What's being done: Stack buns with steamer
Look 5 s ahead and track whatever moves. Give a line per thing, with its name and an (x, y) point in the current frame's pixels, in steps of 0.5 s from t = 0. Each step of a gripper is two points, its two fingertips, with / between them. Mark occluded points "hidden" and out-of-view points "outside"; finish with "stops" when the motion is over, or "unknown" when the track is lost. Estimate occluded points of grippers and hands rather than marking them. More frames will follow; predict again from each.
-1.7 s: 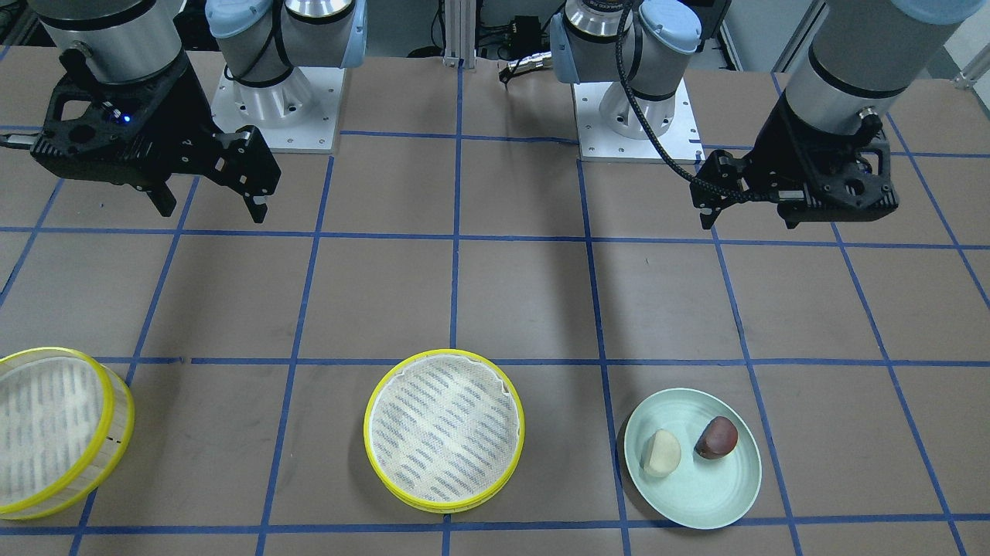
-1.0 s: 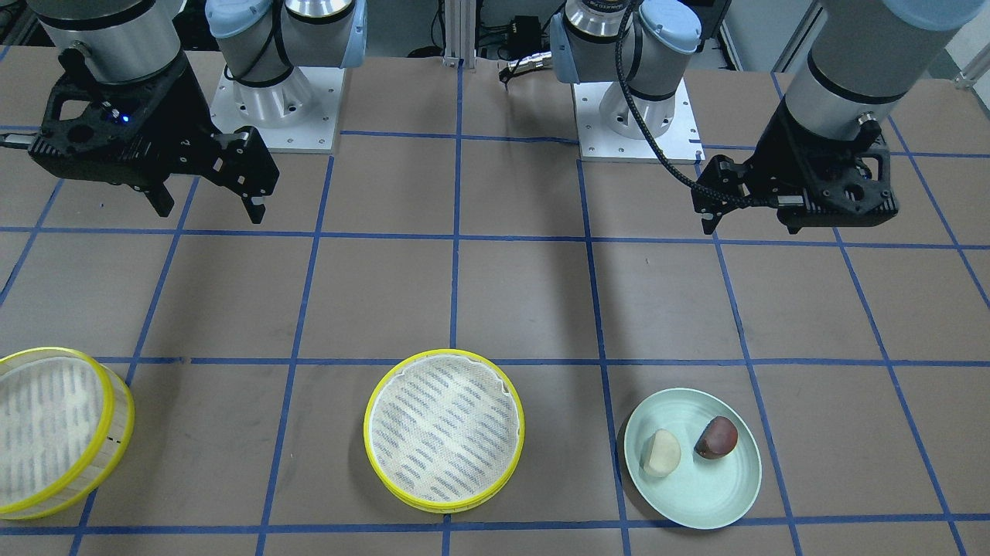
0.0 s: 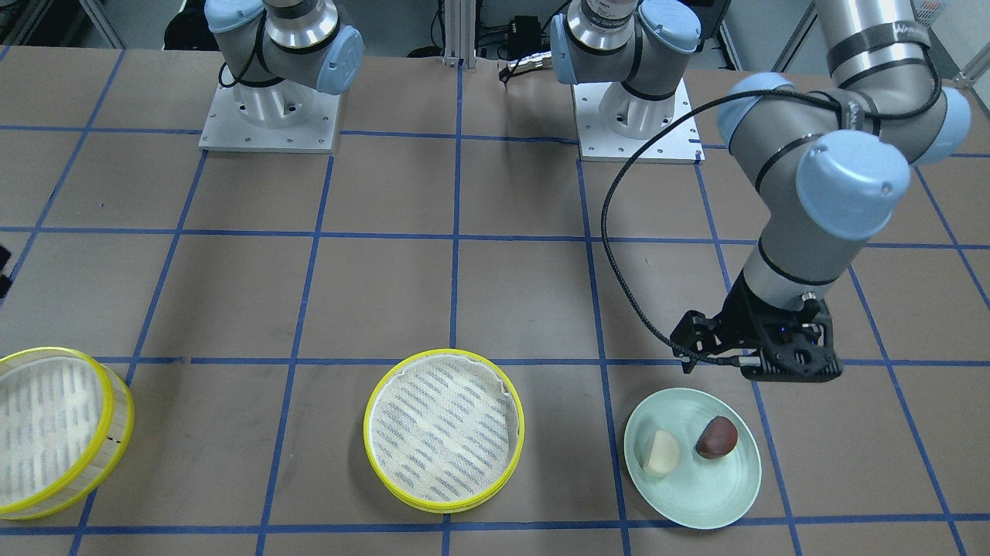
white bun: (662, 453) (662, 453) (662, 453) (646, 454) (573, 459) (500, 465) (486, 440) (482, 430) stops
yellow-rimmed steamer tray: (46, 431) (46, 431) (46, 431) (46, 431) (46, 431) (46, 431) (45, 428) (55, 416) (72, 401) (142, 392) (296, 396)
robot's left gripper: (746, 378)/(680, 377) (703, 423)/(645, 416) (680, 439)/(640, 432) (667, 447)/(660, 446) (626, 457)/(620, 457) (493, 441)/(489, 440) (477, 417)/(474, 417) (503, 412)/(471, 408) (565, 415)/(503, 411) (688, 430)/(622, 419) (736, 434)/(676, 411)
robot's right gripper: outside outside outside outside outside outside outside outside outside (78, 377)/(71, 376) (254, 384)/(247, 383)

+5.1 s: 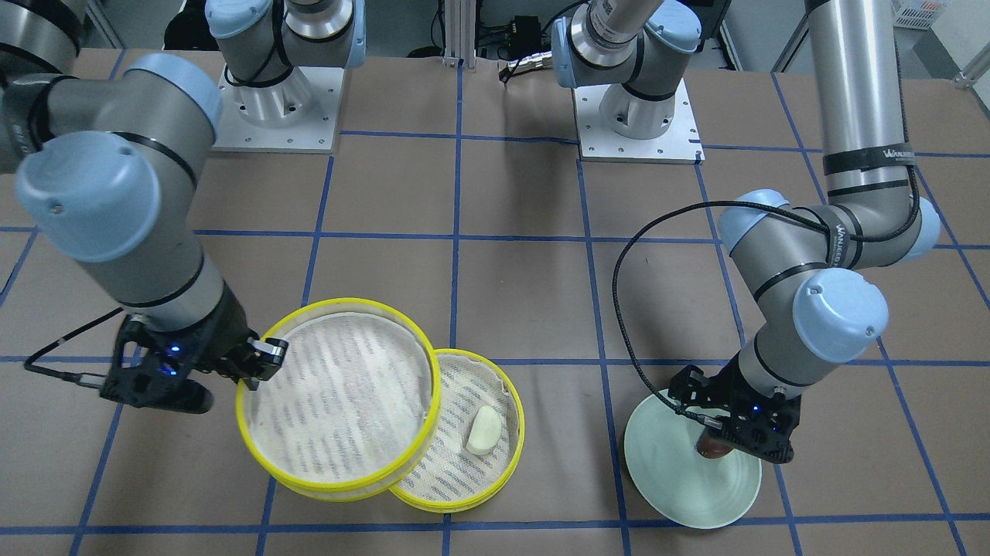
brown bun: (716, 437) (728, 445) (740, 453) (751, 461) (722, 449) (691, 435) (672, 428) (659, 423) (629, 422) (546, 428) (462, 435)
yellow-rimmed steamer tray: (339, 397) (375, 405) (411, 412) (447, 420) stops
robot's left gripper: (739, 435)/(680, 411) (719, 436)/(668, 413) (706, 443)/(690, 436) (733, 457)/(733, 457) (726, 450)/(726, 450) (674, 430)/(674, 430) (660, 425)/(660, 425) (648, 423)/(648, 423) (615, 417)/(615, 417) (534, 404)/(534, 404) (473, 406)/(469, 406)
robot's right gripper: (286, 387)/(279, 386) (342, 397)/(336, 396) (369, 403)/(363, 402) (370, 403)/(364, 402) (371, 397)/(365, 396) (370, 395)/(365, 394) (370, 395)/(365, 394) (374, 395)/(364, 393) (391, 396)/(342, 387) (336, 349)/(276, 339) (257, 254)/(177, 249)

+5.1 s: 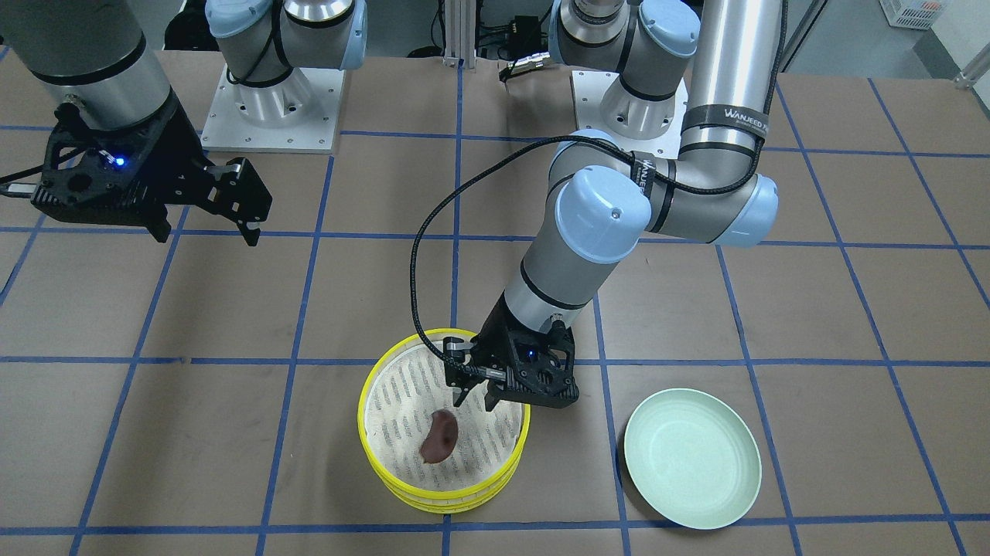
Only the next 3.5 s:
brown bun: (439, 437) (423, 429) (411, 423) stops
robot's left gripper: (476, 406)/(461, 404) (507, 400)/(442, 390) (602, 388)/(531, 379) (727, 332)/(653, 326) (756, 277)/(682, 273) (750, 265)/(677, 259) (747, 262)/(674, 256) (732, 250)/(660, 242)
robot's right gripper: (255, 243)/(173, 239) (260, 229)/(178, 226) (282, 223)/(201, 220) (292, 223)/(209, 221) (284, 227)/(199, 225) stops

